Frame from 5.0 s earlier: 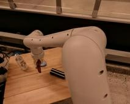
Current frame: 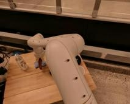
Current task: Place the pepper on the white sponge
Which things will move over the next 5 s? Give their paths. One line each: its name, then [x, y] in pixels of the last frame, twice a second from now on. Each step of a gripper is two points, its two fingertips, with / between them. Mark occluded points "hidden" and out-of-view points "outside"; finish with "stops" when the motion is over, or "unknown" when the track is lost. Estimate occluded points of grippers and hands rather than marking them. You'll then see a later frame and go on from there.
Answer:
red pepper: [40, 64] [39, 63] [37, 62] [37, 61] [37, 61] [36, 60] [36, 60] [37, 61] [38, 62] [39, 62] [40, 62]
robot's right gripper: [41, 62]/[42, 62] [40, 62]/[42, 62] [37, 60]/[38, 60] [36, 59]/[37, 59] [36, 60]/[39, 59] [36, 59]/[37, 59] [37, 59]/[38, 59] [36, 60]/[40, 59] [34, 60]/[42, 59] [32, 60]/[45, 59] [33, 61]/[46, 59]

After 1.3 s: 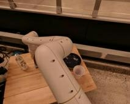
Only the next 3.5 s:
red pepper: [36, 61] [37, 61] [36, 60] [36, 60] [37, 61] [37, 62] [39, 62] [39, 62]
robot's right gripper: [36, 58]/[37, 58] [37, 60]/[40, 59] [37, 59]/[37, 59] [37, 58]/[37, 58] [36, 59]/[40, 59] [35, 60]/[41, 60] [33, 60]/[44, 59] [32, 61]/[46, 59]

